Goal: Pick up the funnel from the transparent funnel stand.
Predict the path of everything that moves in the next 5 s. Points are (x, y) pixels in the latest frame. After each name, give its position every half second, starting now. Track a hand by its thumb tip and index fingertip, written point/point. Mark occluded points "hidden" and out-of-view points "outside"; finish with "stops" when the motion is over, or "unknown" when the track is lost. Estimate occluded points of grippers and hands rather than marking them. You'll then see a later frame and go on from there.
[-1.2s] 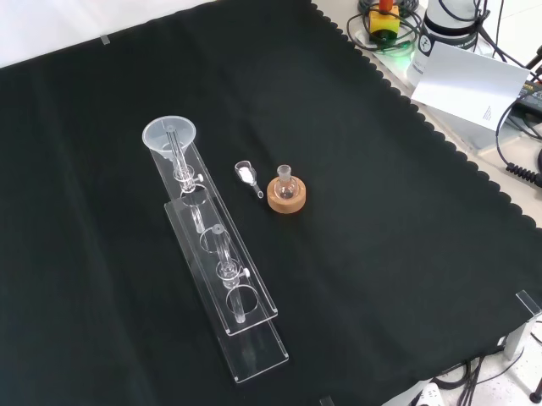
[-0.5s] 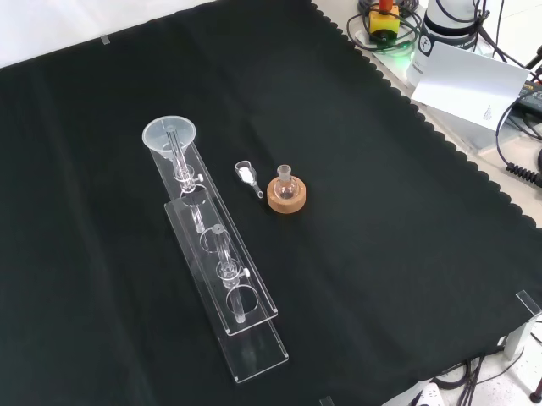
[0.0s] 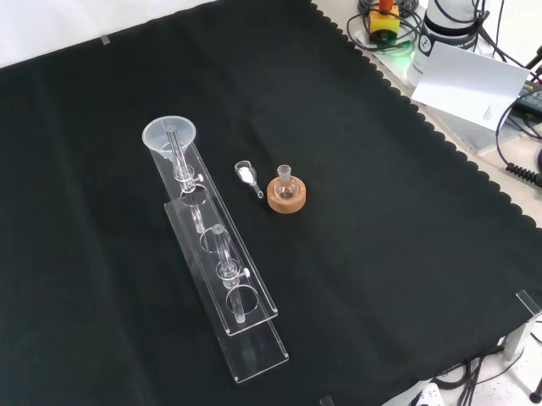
white five-fingered robot hand: outside outside (213, 12)/(141, 0) (214, 28)/(139, 13) (214, 60)/(133, 52) (219, 89)/(134, 93) (227, 107)/(142, 117) (230, 115)/(146, 127) (225, 122)/(142, 134) (221, 128)/(138, 140) (217, 134)/(134, 146)

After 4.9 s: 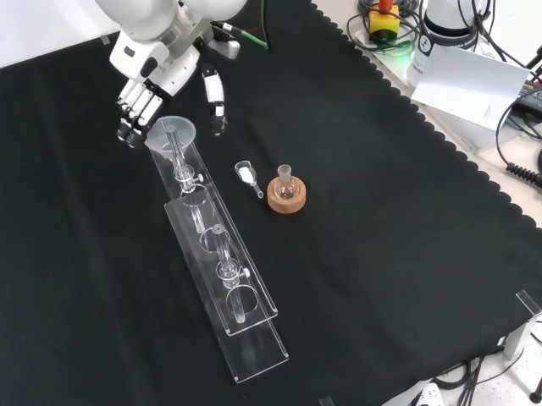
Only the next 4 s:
translucent plastic funnel: (170, 143) (170, 143) (170, 143) (172, 142) (173, 141) (171, 129) (168, 114) (175, 80) (209, 56)
white five-fingered robot hand: (218, 134)/(135, 145) (214, 138)/(132, 149) (212, 140)/(130, 151) (209, 140)/(132, 151) (206, 140)/(134, 151) (203, 129)/(131, 137) (200, 115)/(125, 119) (208, 84)/(131, 85) (240, 58)/(166, 58)

